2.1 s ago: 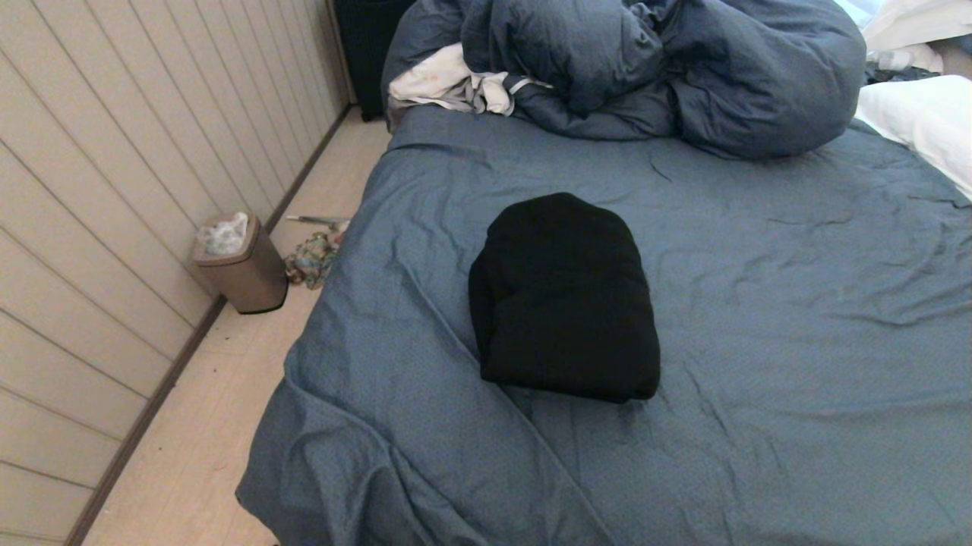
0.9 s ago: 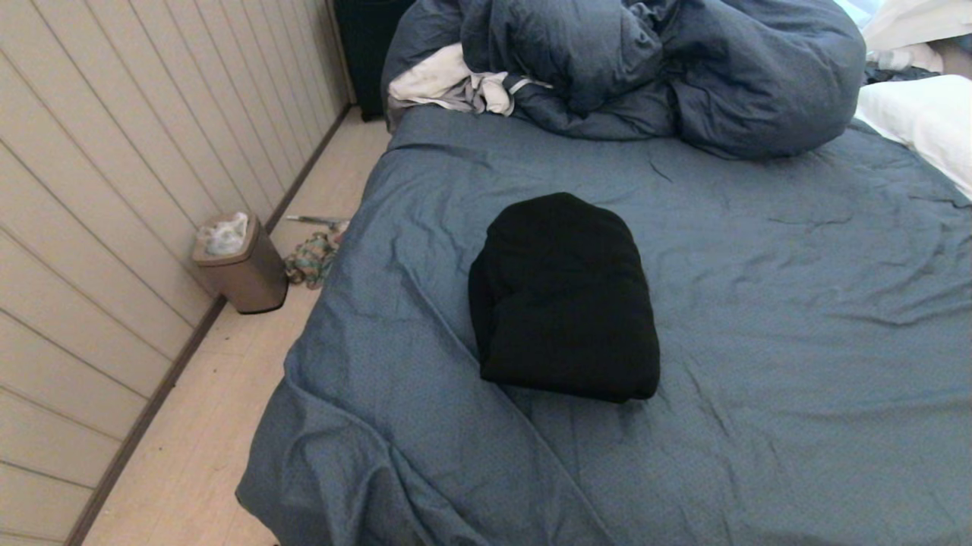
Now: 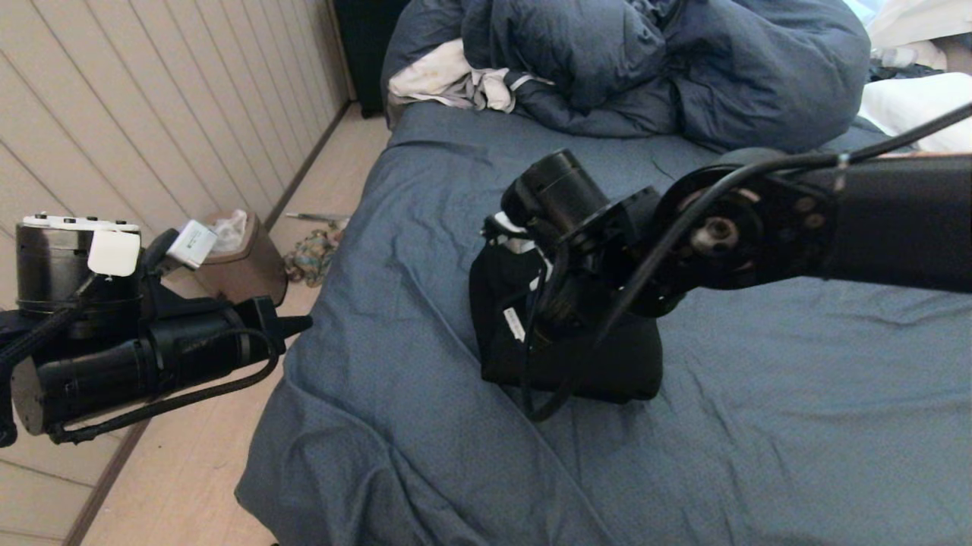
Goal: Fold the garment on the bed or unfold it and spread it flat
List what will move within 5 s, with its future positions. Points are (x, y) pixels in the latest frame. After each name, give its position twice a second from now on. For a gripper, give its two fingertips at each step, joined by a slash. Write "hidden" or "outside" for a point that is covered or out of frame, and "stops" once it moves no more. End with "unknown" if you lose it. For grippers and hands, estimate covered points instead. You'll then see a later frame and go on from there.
black hoodie: (565, 300) (565, 300) (565, 300) (569, 297) (588, 305) (612, 313) (632, 308) stops
robot's left gripper: (307, 325)/(308, 325) (309, 341)/(310, 341) (311, 348)/(312, 348) (313, 352)/(315, 351) (314, 354)/(315, 353) (319, 363)/(321, 362) (322, 368)/(323, 368) (324, 371)/(325, 370) (328, 375)/(329, 374) (330, 378)/(331, 378) (338, 381)/(339, 380)
robot's right gripper: (522, 331)/(541, 321) (480, 364)/(525, 331) (507, 345)/(535, 319) (517, 311)/(519, 309) (589, 258)/(592, 257) (732, 283)/(734, 282) (797, 332)/(808, 331) (811, 298)/(878, 303) (900, 237)/outside (722, 283)/(725, 283) (621, 288)/(623, 288)

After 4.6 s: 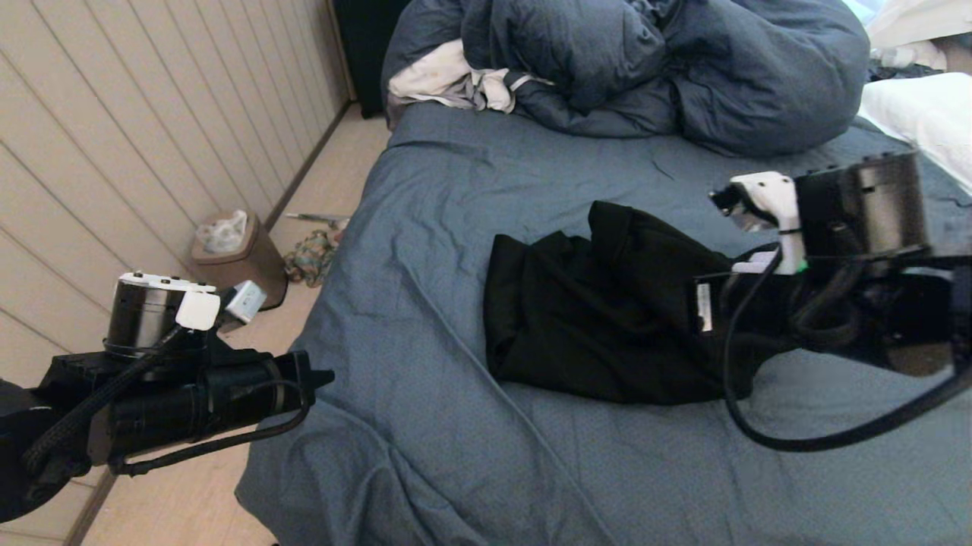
black hoodie: (639, 311) (639, 311) (650, 314) (669, 321) stops
robot's left gripper: (331, 379)/(332, 379) (339, 383)/(340, 382) (344, 389)/(345, 388) (347, 393)/(348, 393) (351, 388)/(352, 388) (349, 320)/(351, 319) (414, 224)/(416, 223) (490, 210)/(491, 210) (499, 245)/(523, 240) (500, 259)/(544, 253) (504, 278)/(556, 273)
robot's right gripper: (692, 291)/(695, 291) (616, 289)/(618, 289) (684, 298)/(687, 297) (793, 317)/(796, 317) (858, 324)/(861, 325) (839, 292)/(842, 293) (807, 285)/(809, 287) (817, 293)/(819, 295) (843, 295)/(845, 296) (829, 284)/(858, 310) (817, 287)/(858, 322)

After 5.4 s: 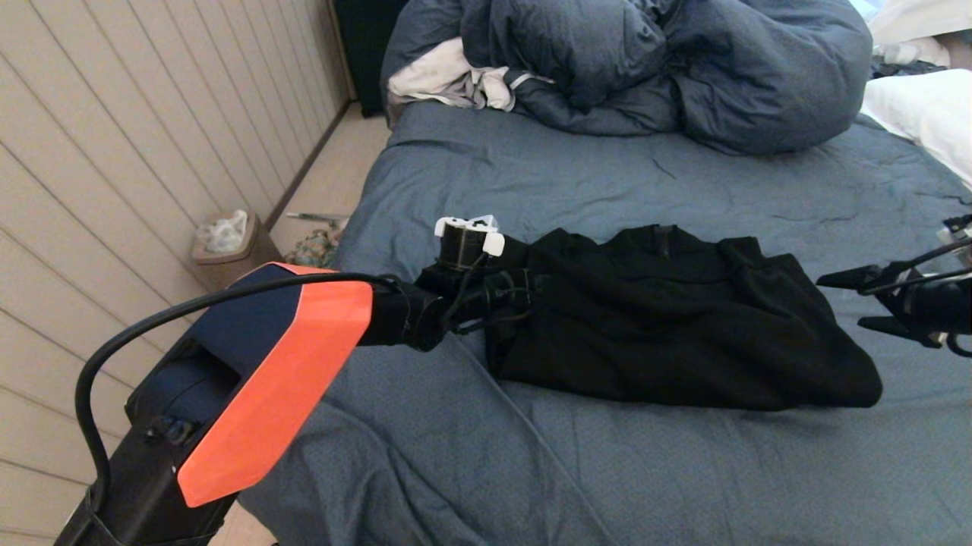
black hoodie: (670, 322) (670, 322) (670, 322) (670, 321) (671, 320) (672, 319) (669, 318) (641, 318) (595, 321) (546, 327) (522, 330)
robot's left gripper: (502, 283)/(556, 280) (485, 261)/(539, 257) (499, 285)/(554, 285) (497, 287)/(553, 287) (505, 287)/(546, 288) (519, 266)/(521, 266) (503, 265)/(505, 264) (458, 278)/(460, 278) (411, 283)/(412, 282) (345, 302)/(347, 302) (336, 309)/(344, 308)
robot's right gripper: (814, 288)/(858, 327) (809, 290)/(855, 331) (807, 292)/(854, 334) (806, 294)/(853, 336) (806, 294)/(853, 337) (806, 296)/(853, 338) (806, 295)/(853, 337) (806, 296)/(853, 338) (805, 297)/(852, 340) (804, 298)/(851, 341) (798, 301)/(845, 343)

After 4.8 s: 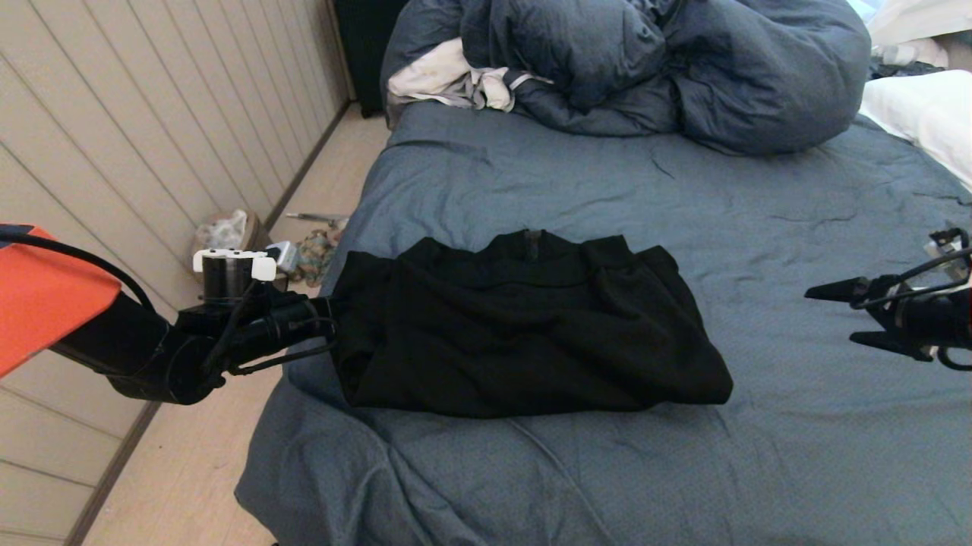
robot's left gripper: (340, 307)/(341, 306) (322, 306)/(350, 301) (276, 270)/(321, 255) (342, 221)/(361, 215) (378, 223)/(379, 223) (378, 243)/(404, 235) (408, 278)/(451, 269) (409, 282)/(457, 273) (425, 270)/(432, 269) (426, 258)/(428, 257) (418, 255)/(421, 255)
robot's right gripper: (801, 300)/(848, 342) (796, 301)/(843, 343) (762, 294)/(806, 333) (673, 247)/(698, 258) (631, 241)/(633, 241) (607, 250)/(633, 253) (593, 251)/(634, 257) (587, 253)/(634, 259) (598, 256)/(623, 259) (614, 245)/(616, 245) (643, 233)/(644, 234)

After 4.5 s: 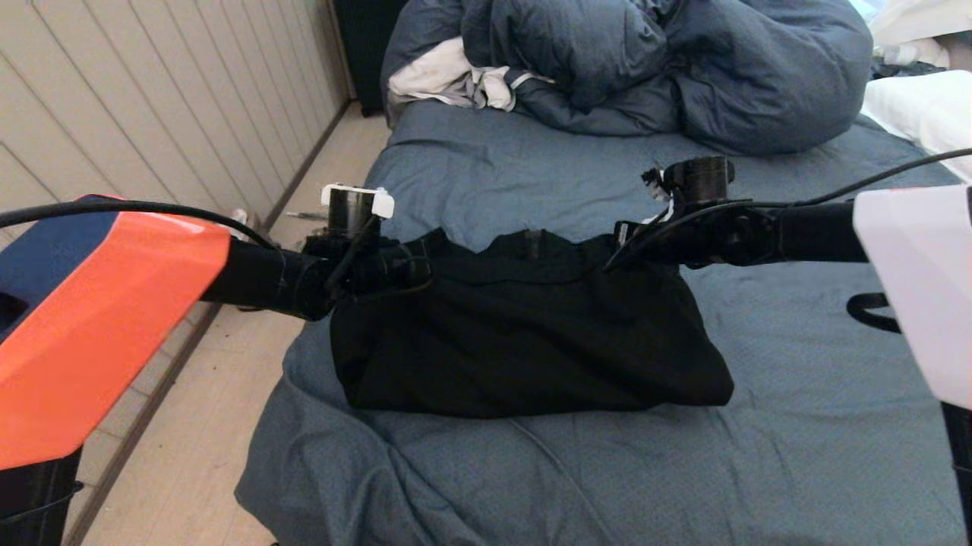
black hoodie: (525, 326) (532, 340) (538, 353) (543, 366) (539, 380) (534, 394) (530, 406) stops
robot's left gripper: (426, 259)/(428, 258) (420, 253)/(422, 253) (393, 326)/(396, 326) (390, 389)/(393, 389) (359, 447)/(405, 466) (318, 430)/(384, 459) (349, 359)/(418, 371) (444, 276)/(446, 276) (472, 309)/(473, 309) (463, 299)/(464, 299) (417, 329)/(418, 329)
robot's right gripper: (614, 246)/(615, 247) (638, 234)/(640, 234) (724, 280)/(726, 280) (760, 396)/(763, 396) (763, 463)/(807, 452) (776, 452)/(835, 432) (749, 366)/(790, 362) (641, 287)/(643, 287) (579, 307)/(581, 306) (528, 338)/(551, 334) (506, 349)/(552, 336)

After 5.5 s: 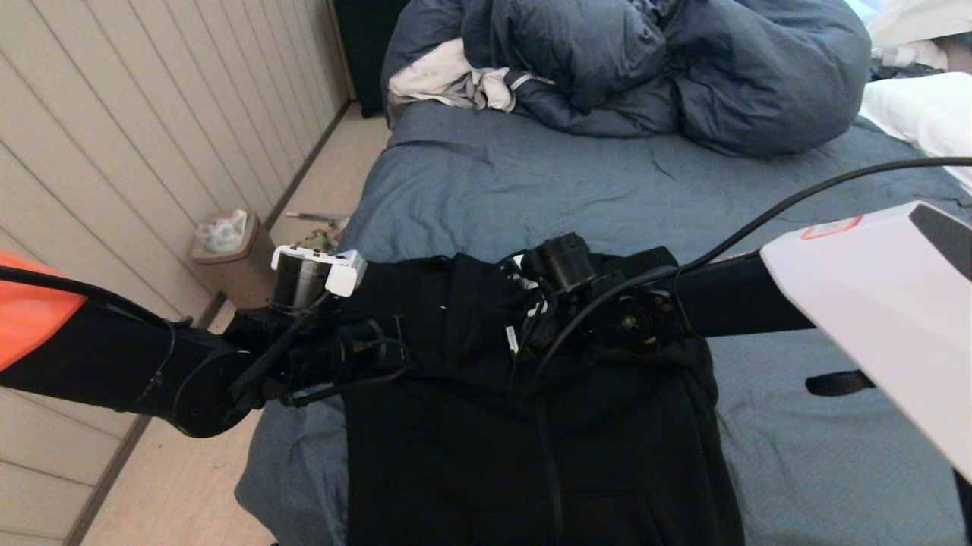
black hoodie: (530, 406) (530, 401) (530, 394) (530, 393) stops
robot's left gripper: (406, 335)/(408, 335) (406, 336)/(408, 336) (405, 332)/(406, 332) (407, 334)/(408, 333) (407, 336)/(409, 336) (406, 334)/(407, 334) (404, 331)/(405, 330) (407, 334)/(408, 334) (416, 346)/(417, 346) (430, 350)/(431, 350) (431, 354)/(432, 354)
robot's right gripper: (508, 344)/(531, 337) (509, 280)/(513, 279) (525, 221)/(528, 221) (543, 234)/(552, 232) (531, 218)/(572, 209) (552, 162)/(614, 158) (583, 197)/(596, 198) (568, 277)/(570, 277) (537, 271)/(539, 270) (563, 212)/(565, 212) (583, 186)/(585, 186)

